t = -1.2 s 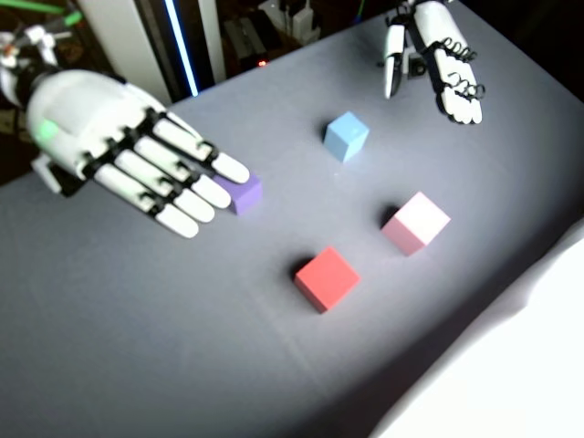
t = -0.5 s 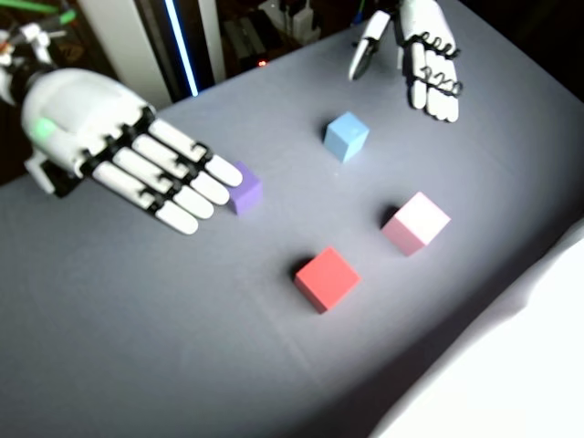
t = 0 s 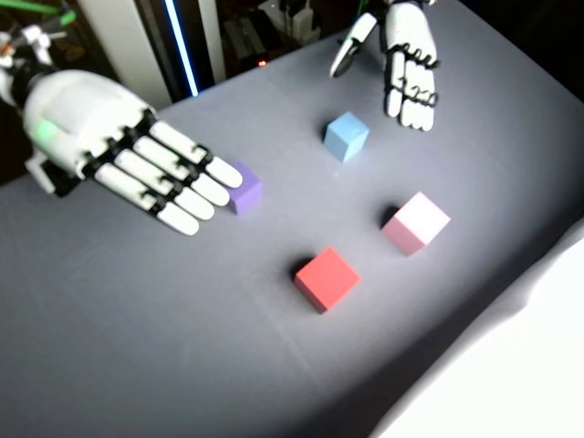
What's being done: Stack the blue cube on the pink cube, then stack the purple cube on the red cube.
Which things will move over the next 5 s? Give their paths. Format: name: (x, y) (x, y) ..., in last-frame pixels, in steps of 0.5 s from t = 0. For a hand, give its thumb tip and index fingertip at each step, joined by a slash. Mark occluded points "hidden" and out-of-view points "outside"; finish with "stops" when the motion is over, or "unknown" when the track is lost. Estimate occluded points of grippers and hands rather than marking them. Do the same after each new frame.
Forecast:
blue cube: (346, 137) (346, 137) (346, 136) (356, 135) (402, 141) (439, 156) (447, 180) (437, 191) (433, 197) (433, 202) (433, 202)
left robot hand: (184, 151)/(238, 182) (182, 153)/(235, 185) (182, 153)/(235, 186) (181, 154)/(234, 187) (181, 155)/(233, 189) (181, 157)/(233, 191) (181, 160)/(232, 194) (181, 162)/(232, 196) (181, 162)/(231, 196) (188, 160)/(234, 193) (207, 164)/(251, 192)
right robot hand: (333, 75)/(392, 114) (328, 84)/(371, 131) (326, 107)/(356, 157) (350, 116)/(358, 161) (393, 119)/(410, 169) (426, 134)/(451, 186) (433, 160)/(461, 211) (422, 173)/(450, 223) (408, 178)/(452, 229) (396, 147)/(467, 197) (400, 96)/(479, 122)

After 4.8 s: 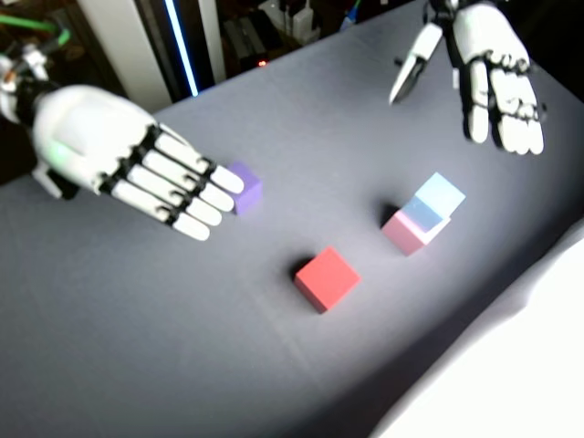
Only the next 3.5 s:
left robot hand: (199, 158)/(240, 188) (220, 172)/(267, 197) (231, 178)/(278, 196) (259, 197)/(303, 213) (303, 228)/(345, 247) (330, 244)/(377, 265) (333, 239)/(396, 258) (335, 235)/(408, 255)
right robot hand: (391, 101)/(478, 140) (412, 87)/(481, 97) (418, 78)/(484, 77) (413, 77)/(480, 79) (406, 78)/(471, 84) (403, 80)/(466, 87) stops

